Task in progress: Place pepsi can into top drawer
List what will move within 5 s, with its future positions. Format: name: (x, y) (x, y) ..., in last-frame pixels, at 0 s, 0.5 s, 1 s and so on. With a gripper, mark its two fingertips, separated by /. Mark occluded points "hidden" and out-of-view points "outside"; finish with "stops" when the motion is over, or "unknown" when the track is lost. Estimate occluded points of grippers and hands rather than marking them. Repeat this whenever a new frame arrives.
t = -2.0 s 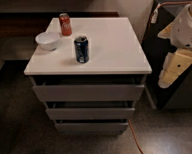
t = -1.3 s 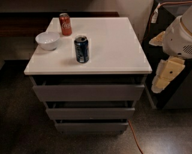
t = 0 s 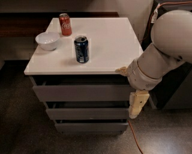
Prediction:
robot gripper: (116, 71)/(132, 117) (116, 71)/(132, 117) (112, 74)/(127, 117) (105, 76)/(119, 116) (98, 78)/(111, 116) (95, 80)/(107, 114) (95, 81)/(105, 114) (98, 80)/(106, 112) (101, 79)/(106, 109) (104, 79)/(106, 106) (104, 82)/(104, 100)

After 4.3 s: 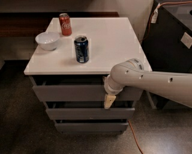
robot gripper: (104, 78)/(107, 108) (104, 81)/(105, 102) (104, 83)/(104, 98) (104, 85)/(104, 96) (104, 85)/(104, 97) stops

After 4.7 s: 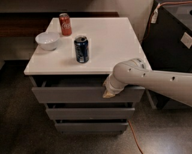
gray top drawer: (88, 89) (88, 90) (88, 91) (88, 93) (88, 96) (88, 97) stops
robot gripper: (104, 85)/(104, 97) (104, 87)/(104, 98) (104, 90)/(104, 98) (103, 95)/(104, 102) (103, 105)/(105, 110) (104, 112)/(105, 116) (105, 104)/(106, 108) (103, 91)/(105, 108) (101, 89)/(103, 101) (100, 91)/(101, 94) (97, 95)/(98, 97)

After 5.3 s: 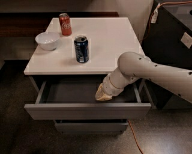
gray top drawer: (88, 97) (88, 98) (87, 100) (87, 103) (87, 105) (87, 107) (87, 109) stops
robot gripper: (96, 97)/(97, 99) (93, 101)/(95, 103) (92, 106)/(93, 108) (91, 111)/(92, 114) (91, 115)/(93, 118) (91, 120)/(92, 123) (90, 125)/(92, 128) (95, 110)/(99, 117) (101, 88)/(108, 113) (107, 67)/(115, 106) (109, 56)/(117, 94)

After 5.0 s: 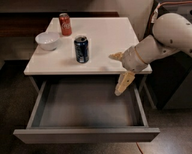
blue Pepsi can: (82, 49) (82, 49) (82, 49) (82, 49) (82, 49) (81, 49) (81, 49) (80, 50) (81, 57) (82, 65) (84, 75)
robot gripper: (109, 56)/(117, 94) (106, 48)/(110, 82) (102, 39)/(103, 70) (97, 32)/(95, 60) (90, 29)/(88, 56) (84, 30)/(81, 52) (79, 35)/(78, 51) (77, 39)/(77, 52) (77, 44)/(78, 60) (78, 52)/(81, 69) (79, 61)/(83, 79)

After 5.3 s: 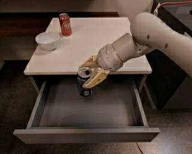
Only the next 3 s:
blue Pepsi can: (85, 82) (85, 89) (85, 97) (86, 99) (86, 101) (87, 103) (86, 105)
robot gripper: (80, 68)/(84, 86) (81, 77)/(84, 94) (80, 86)/(82, 102) (81, 89)/(83, 104) (82, 92)/(83, 106) (82, 94)/(84, 108) (82, 95)/(83, 109)

